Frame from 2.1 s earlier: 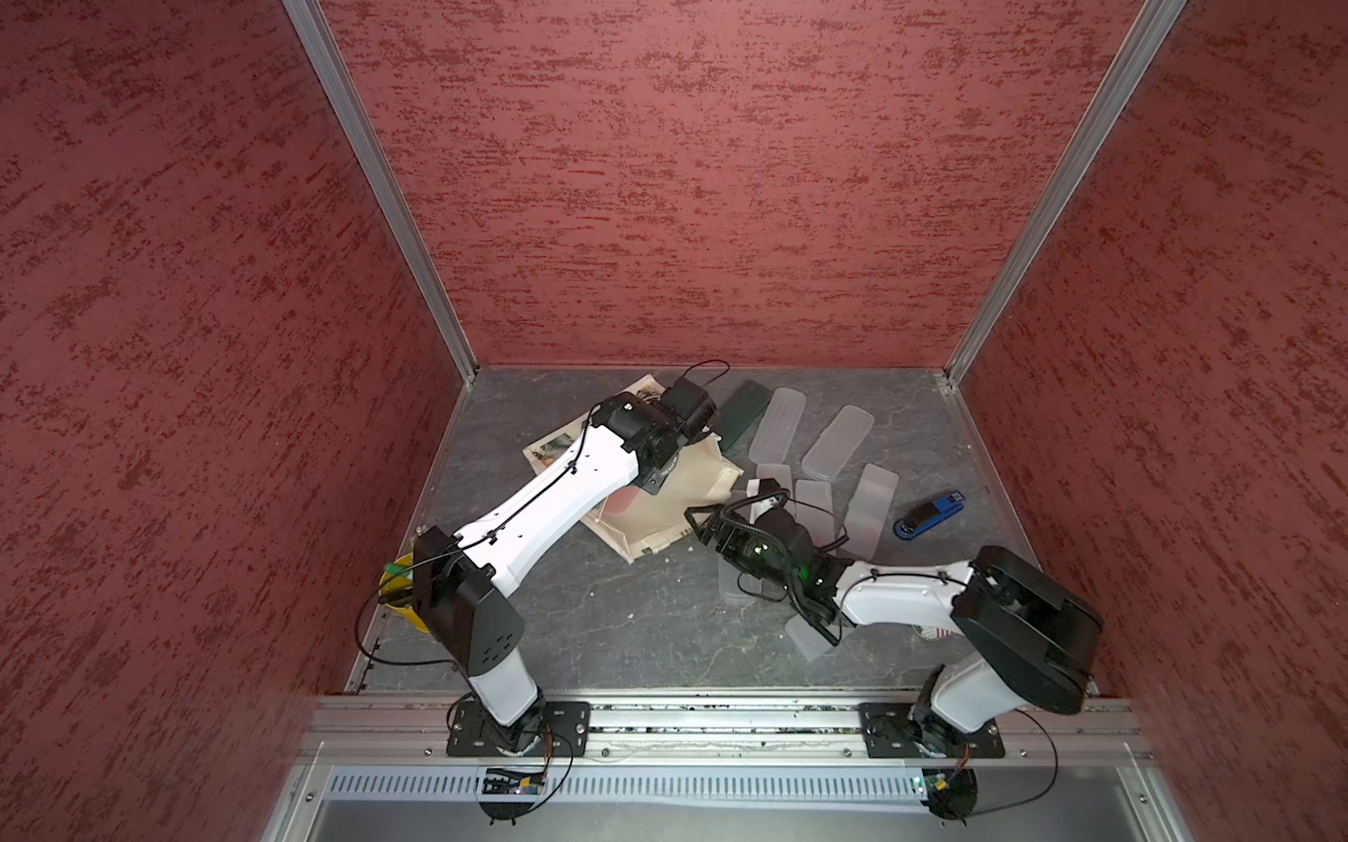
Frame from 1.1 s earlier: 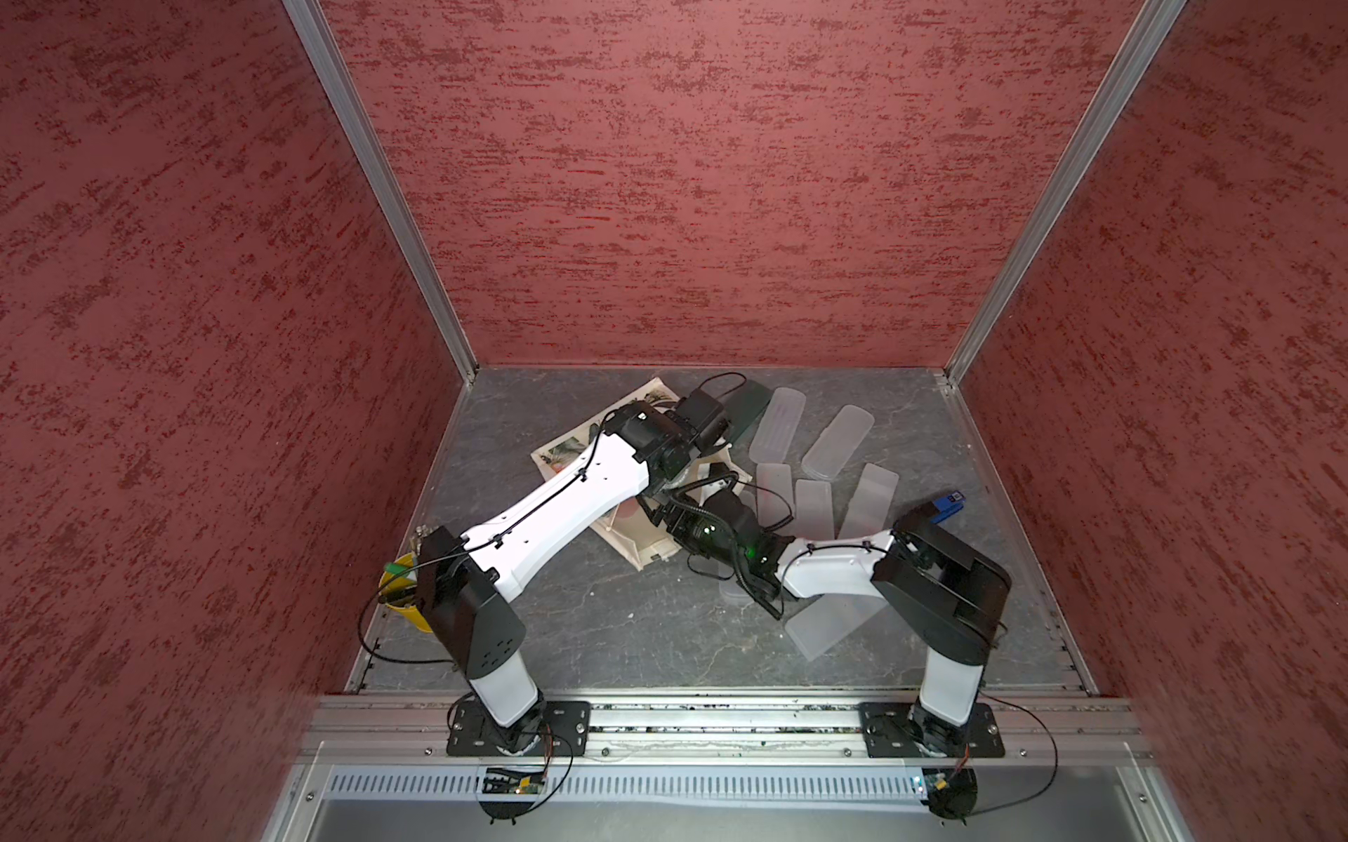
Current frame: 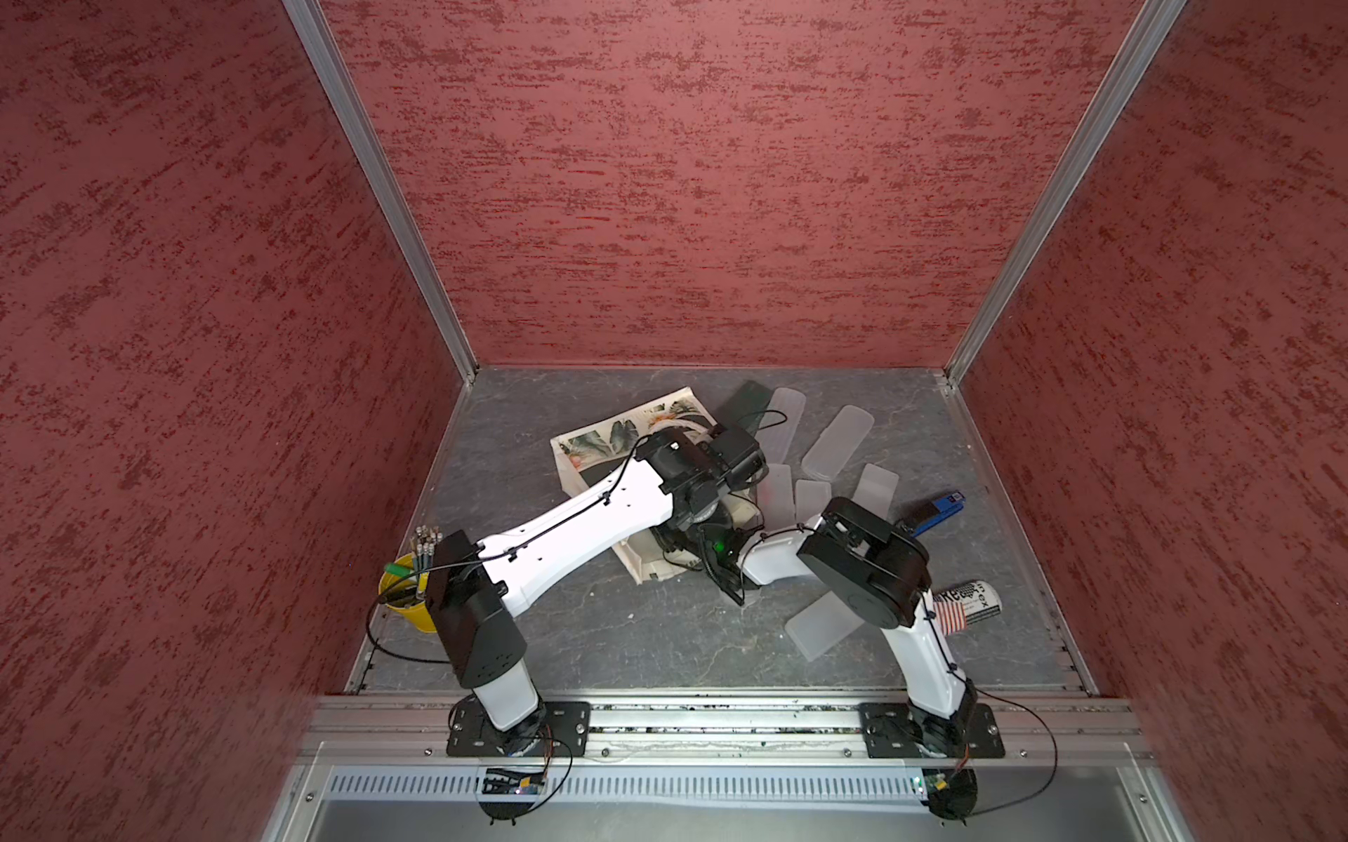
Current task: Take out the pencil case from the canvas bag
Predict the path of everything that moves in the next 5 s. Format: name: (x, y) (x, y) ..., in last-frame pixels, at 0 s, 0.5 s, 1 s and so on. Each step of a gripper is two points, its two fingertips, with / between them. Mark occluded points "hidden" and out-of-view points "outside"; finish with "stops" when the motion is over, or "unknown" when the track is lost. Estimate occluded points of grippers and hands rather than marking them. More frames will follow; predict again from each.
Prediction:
cream canvas bag: (655, 482) (655, 484) (666, 488) (661, 490) (653, 488) (642, 468) (625, 438) (595, 426) (581, 415) (599, 403) (617, 391)
pink pencil case: hidden hidden hidden hidden (647, 503) (657, 504) (673, 525) (692, 514) (704, 506) (698, 509) (692, 511)
robot's left gripper: (659, 484)/(660, 485) (662, 489)/(663, 490) (662, 489)/(663, 490) (630, 490)/(631, 491) (621, 477)/(622, 477) (613, 462)/(615, 462) (579, 440)/(581, 440) (547, 427)/(549, 426) (544, 393)/(546, 392) (573, 364)/(573, 363) (582, 363)/(582, 362)
robot's right gripper: (631, 488)/(647, 515) (634, 483)/(646, 505) (631, 486)/(639, 499) (634, 492)/(638, 498) (643, 513)/(648, 516) (662, 538)/(666, 540) (688, 554)/(689, 557) (699, 548)/(700, 551) (706, 518)/(710, 521) (704, 529)/(713, 536) (702, 485)/(725, 498)

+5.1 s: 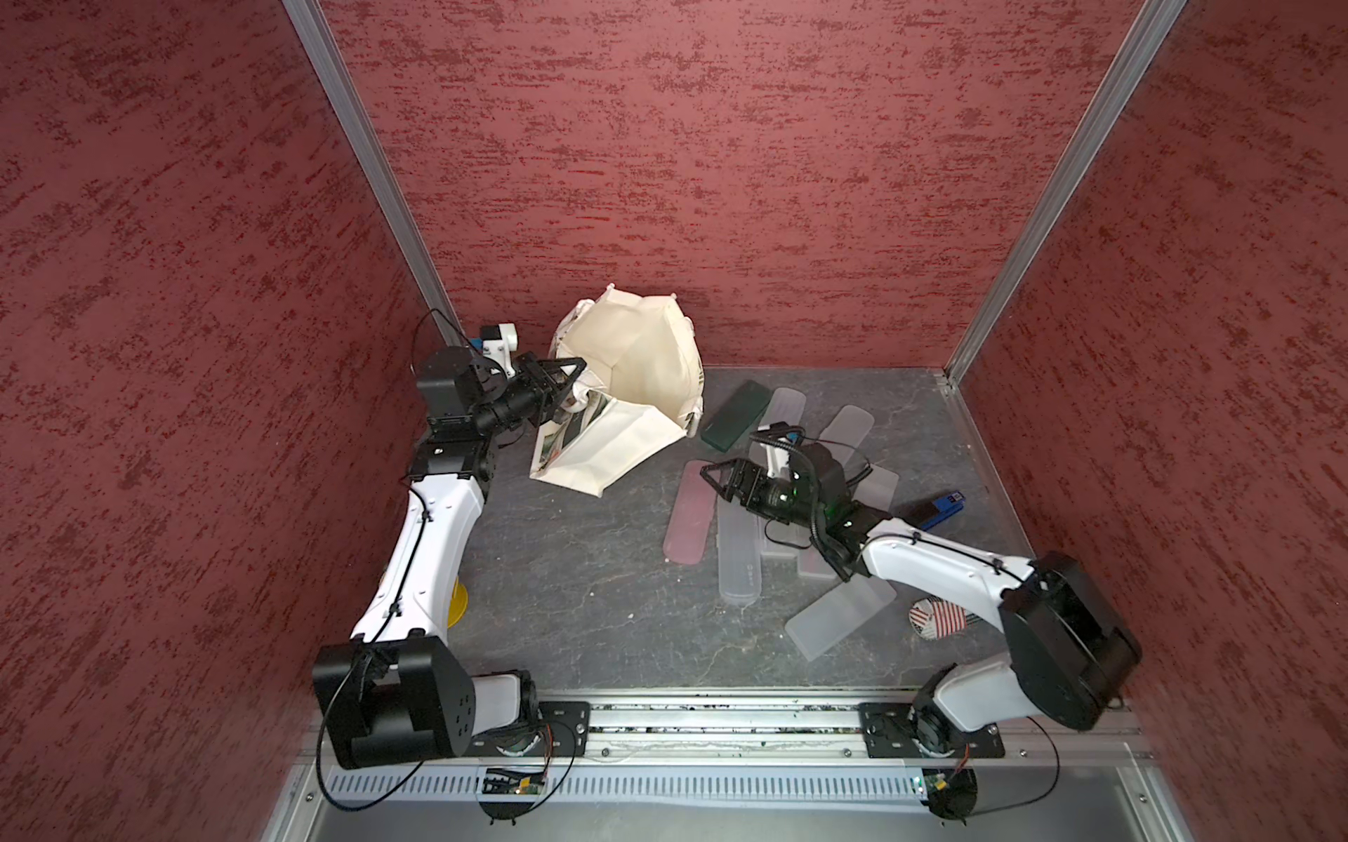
cream canvas bag: (619, 389) (625, 393) (636, 397) (641, 383) (631, 397) (621, 417) stops
robot's left gripper: (582, 363)/(583, 362) (587, 367)/(588, 366) (604, 374)/(604, 373) (603, 379)/(603, 379) (573, 400)/(575, 396) (557, 414)/(575, 379) (496, 414)/(532, 382) (479, 510)/(520, 474) (465, 520)/(508, 484) (502, 489)/(552, 473) (513, 467)/(564, 459)
robot's right gripper: (703, 471)/(728, 485) (706, 411)/(734, 425) (693, 411)/(710, 421) (699, 394)/(700, 395) (665, 401)/(666, 402) (645, 392)/(660, 399) (673, 373)/(704, 389) (808, 402)/(843, 419) (876, 447)/(927, 467) (900, 466)/(949, 491) (919, 482)/(969, 511)

